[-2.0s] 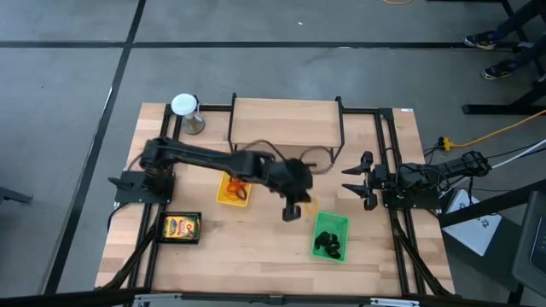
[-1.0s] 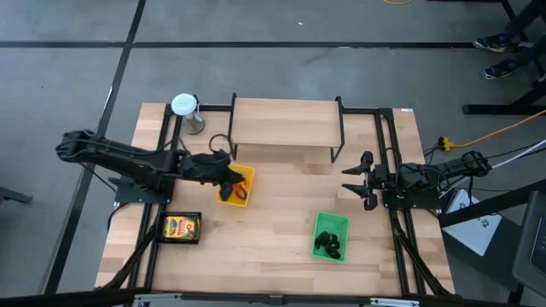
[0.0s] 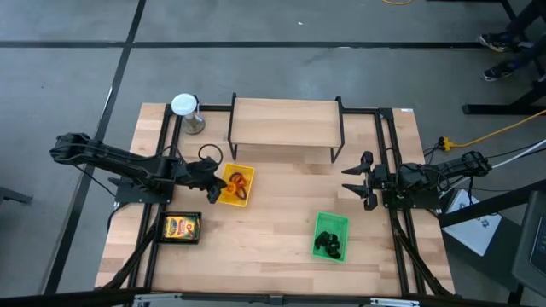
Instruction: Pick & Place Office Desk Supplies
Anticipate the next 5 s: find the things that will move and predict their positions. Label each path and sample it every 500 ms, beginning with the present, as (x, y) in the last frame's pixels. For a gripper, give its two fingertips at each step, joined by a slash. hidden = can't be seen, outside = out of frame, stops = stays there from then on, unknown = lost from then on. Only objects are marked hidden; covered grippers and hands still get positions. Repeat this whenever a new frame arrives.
yellow plastic basket: (235, 185) (235, 185) (235, 185) (235, 185) (235, 185) (237, 185) (239, 186) (243, 188) (247, 190) (248, 173) (250, 158)
red-handled scissors: (239, 186) (239, 186) (239, 186) (239, 186) (239, 186) (240, 185) (240, 185) hidden hidden hidden (253, 159)
robot's left gripper: (227, 183)/(228, 185) (234, 183)/(236, 188) (227, 193)/(226, 202) (227, 204)/(224, 213) (230, 199)/(227, 211) (234, 200)/(232, 210) (235, 203)/(233, 212) (233, 208)/(233, 208) (246, 211)/(246, 211) (245, 191)/(245, 192) (248, 171)/(248, 172)

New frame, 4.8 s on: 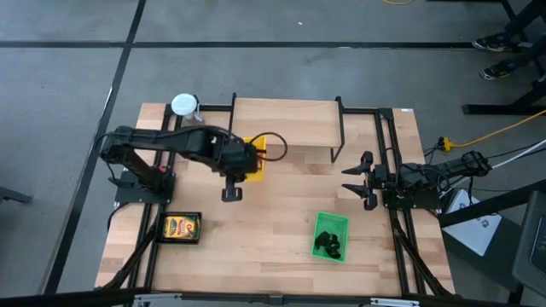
yellow plastic basket: (249, 159) (250, 157) (250, 145) (249, 132) (248, 119) (247, 112) stops
red-handled scissors: (253, 159) hidden hidden hidden hidden hidden hidden hidden hidden hidden (251, 109)
robot's left gripper: (247, 178)/(247, 178) (251, 170)/(251, 171) (251, 162)/(251, 162) (251, 147)/(251, 147) (247, 131)/(247, 131) (249, 127)/(249, 127) (246, 121)/(246, 122) (247, 126)/(247, 127) (244, 125)/(244, 128) (245, 121)/(244, 132) (258, 102)/(259, 115)

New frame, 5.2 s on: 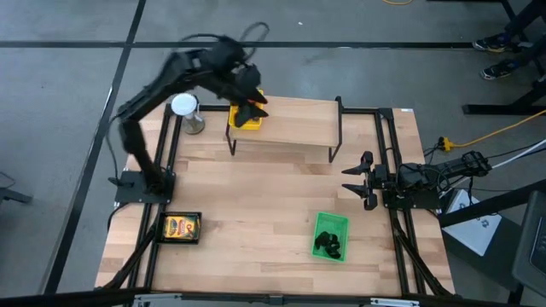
black plastic basket: (179, 228) (179, 228) (179, 228) (179, 228) (179, 228) (179, 228) (179, 228) (179, 228) (183, 218) (188, 204) (203, 177)
robot's left gripper: (267, 102)/(268, 114) (228, 142)/(229, 157) (209, 196)/(218, 204) (193, 227)/(206, 229) (202, 230)/(213, 232) (201, 228)/(212, 229) (198, 228)/(209, 230) (201, 228)/(207, 229) (208, 230)/(208, 230) (222, 211)/(222, 211) (219, 189)/(219, 190)

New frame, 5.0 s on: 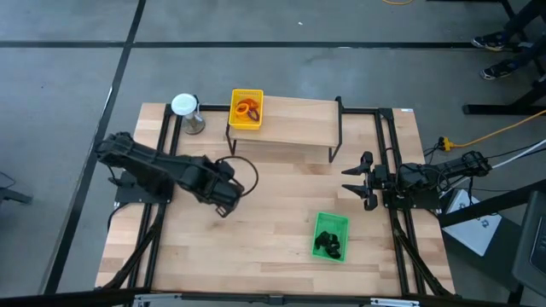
black plastic basket: (203, 177) (214, 166) (222, 171) (240, 173) (268, 170) (284, 157) (286, 144) (282, 130) (284, 122) (282, 116) (279, 111)
yellow crayon box: hidden (217, 167) (224, 171) (240, 174) (266, 171) (282, 159) (285, 146) (282, 132) hidden hidden hidden
robot's left gripper: (219, 189)/(219, 190) (226, 180)/(226, 180) (225, 184)/(225, 185) (236, 191)/(236, 191) (257, 191)/(257, 191) (271, 170)/(271, 170) (282, 158)/(282, 158) (280, 145)/(280, 145) (282, 135)/(282, 135) (283, 135)/(283, 135) (280, 129)/(280, 129)

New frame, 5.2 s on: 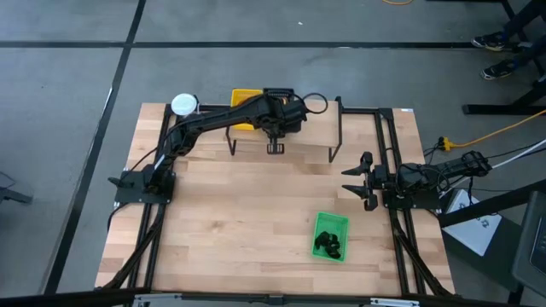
robot's left gripper: (280, 130)/(280, 131) (281, 127)/(281, 127) (279, 126)/(279, 126) (280, 125)/(280, 125) (280, 124)/(280, 126) (286, 124)/(285, 134) (317, 179)/(314, 189) (324, 230)/(321, 243) (325, 259)/(322, 272) (322, 213)/(322, 228) (256, 121)/(261, 137)

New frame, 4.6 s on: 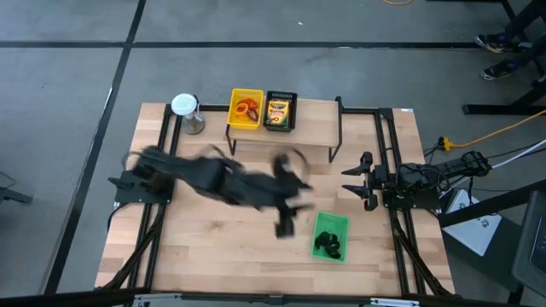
robot's left gripper: (314, 190)/(315, 206) (244, 119)/(250, 134) (250, 167)/(255, 179) (243, 195)/(241, 205) (188, 173)/(183, 183) (186, 176)/(181, 184) (203, 203)/(200, 207) (204, 215)/(201, 219) (200, 222)/(197, 226) (203, 212)/(200, 216) (206, 205)/(203, 209)
robot's right gripper: (342, 185)/(342, 173) (341, 183)/(342, 170) (345, 182)/(344, 169) (351, 181)/(349, 168) (354, 173)/(352, 161) (354, 173)/(352, 161) (351, 177)/(349, 165) (355, 175)/(350, 164) (336, 180)/(334, 174) (337, 167)/(334, 166) (309, 182)/(308, 175)

